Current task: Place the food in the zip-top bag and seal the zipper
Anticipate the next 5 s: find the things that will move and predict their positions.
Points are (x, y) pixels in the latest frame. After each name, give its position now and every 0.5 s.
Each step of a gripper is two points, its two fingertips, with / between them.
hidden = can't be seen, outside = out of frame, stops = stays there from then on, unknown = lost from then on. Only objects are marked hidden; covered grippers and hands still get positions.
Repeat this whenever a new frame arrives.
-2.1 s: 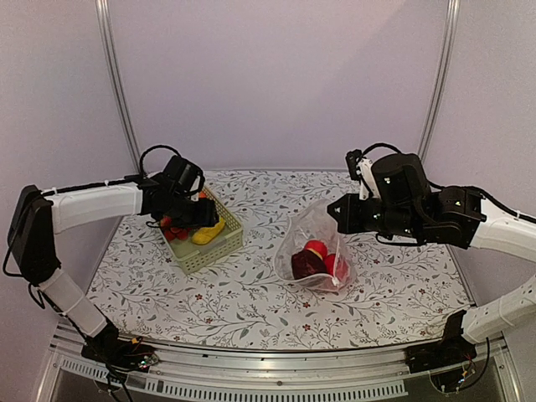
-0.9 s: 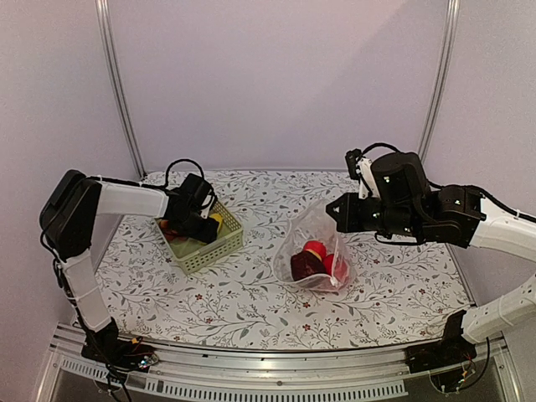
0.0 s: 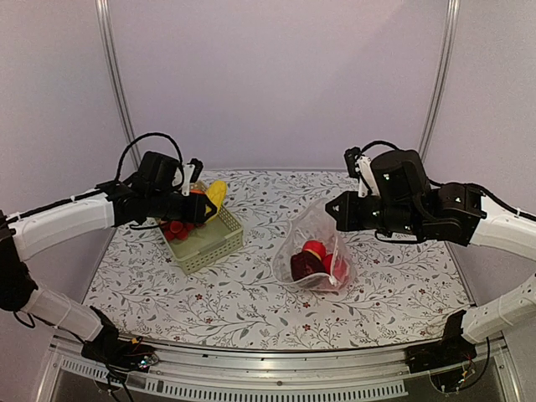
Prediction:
yellow toy corn cob: (213, 200) (248, 202) (284, 229) (301, 234) (320, 255) (321, 256) (314, 263) (305, 272) (301, 274) (302, 271) (304, 266)
clear zip-top bag: (314, 250) (308, 249) (306, 247) (305, 247) (302, 246) (301, 248) (295, 253) (291, 267) (286, 268) (284, 267) (283, 261)
robot's left gripper: (203, 210)/(216, 211) (238, 207)/(248, 208) (272, 247)/(279, 250) (283, 239)/(295, 239) (282, 243)/(306, 238) (246, 196)/(267, 203) (240, 220)/(249, 240) (253, 249)/(259, 268) (252, 244)/(257, 259) (259, 255)/(261, 261) (259, 251)/(259, 251)
robot's right gripper: (327, 207)/(327, 207) (320, 209)/(320, 209) (318, 204)/(318, 204) (317, 204)/(317, 204) (313, 205)/(313, 205) (313, 207)/(313, 207) (302, 207)/(302, 207) (290, 224)/(290, 224) (287, 223)/(287, 223) (285, 223)/(285, 223) (288, 219)/(295, 220)

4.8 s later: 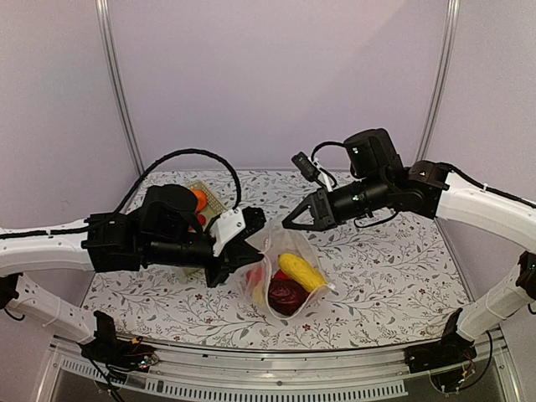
yellow toy corn cob: (302, 273) (307, 252) (279, 244) (268, 245) (266, 245) (266, 246) (270, 253) (271, 260) (270, 265) stops
clear zip-top bag: (283, 268) (284, 248) (261, 241) (256, 239) (255, 239) (255, 238) (258, 246) (259, 252) (257, 257) (255, 261) (255, 262)
robot's left gripper: (262, 257)/(262, 257) (241, 220)/(241, 220) (222, 210)/(222, 210) (215, 205)/(215, 205) (214, 204)/(214, 204) (212, 203)/(212, 203) (204, 214)/(204, 214) (177, 193)/(192, 200) (234, 196)/(244, 214) (273, 218)/(276, 232) (285, 228)/(286, 240)
robot's right gripper: (285, 224)/(285, 224) (314, 206)/(331, 208) (333, 222)/(349, 221) (307, 255)/(323, 244) (291, 245)/(301, 238) (294, 233)/(294, 233) (308, 230)/(308, 230) (301, 240)/(301, 240) (290, 242)/(290, 242) (288, 251)/(288, 251) (287, 252)/(287, 252)

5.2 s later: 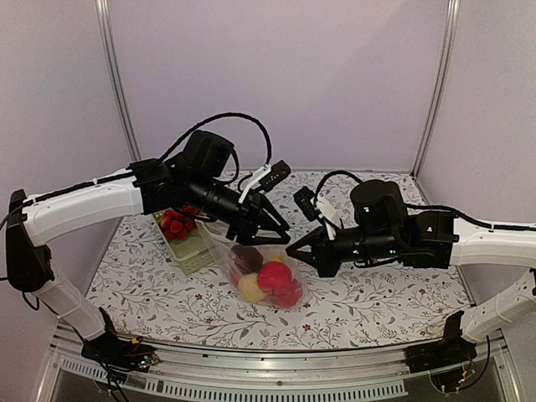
robot's left gripper: (288, 230)/(289, 241) (289, 233)/(289, 240) (279, 236)/(279, 243) (283, 224)/(284, 235) (290, 230)/(290, 242) (289, 233)/(289, 240) (289, 237)/(289, 237) (288, 237)/(288, 237) (287, 234)/(287, 235) (284, 235)/(284, 236) (279, 233)/(279, 234)
robot's right gripper: (287, 252)/(287, 252) (287, 251)/(287, 251) (292, 249)/(292, 249) (291, 249)/(291, 249) (290, 250)/(290, 250) (290, 250)/(290, 250) (288, 251)/(291, 247) (284, 250)/(290, 244) (284, 245)/(284, 245) (290, 244)/(290, 244) (298, 237)/(298, 237)

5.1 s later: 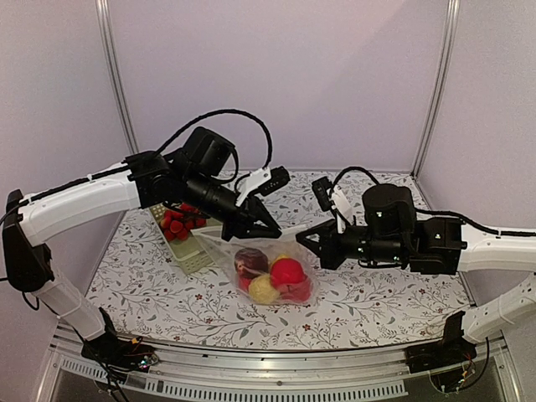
yellow toy corn cob: (279, 267) (280, 265) (285, 266) (291, 264) (298, 258) (303, 258) (301, 262) (300, 267) stops
clear zip-top bag: (263, 262) (265, 259) (272, 258) (281, 256) (290, 251) (294, 250) (292, 255) (292, 262) stops
robot's left gripper: (278, 232)/(278, 233) (269, 226)/(269, 227) (253, 228)/(253, 229) (249, 234)/(249, 235) (233, 231)/(234, 232) (228, 228)/(229, 229) (232, 229)/(234, 232) (224, 210)/(242, 224) (187, 193)/(211, 195) (118, 199)/(145, 190) (106, 217)/(134, 209)
robot's right gripper: (299, 236)/(299, 236) (309, 225)/(309, 225) (324, 218)/(324, 218) (332, 220)/(332, 220) (345, 215)/(345, 215) (348, 214)/(348, 214) (330, 227)/(344, 222) (332, 220)/(365, 213) (367, 187)/(398, 191) (400, 195)/(429, 206) (419, 214)/(446, 224)

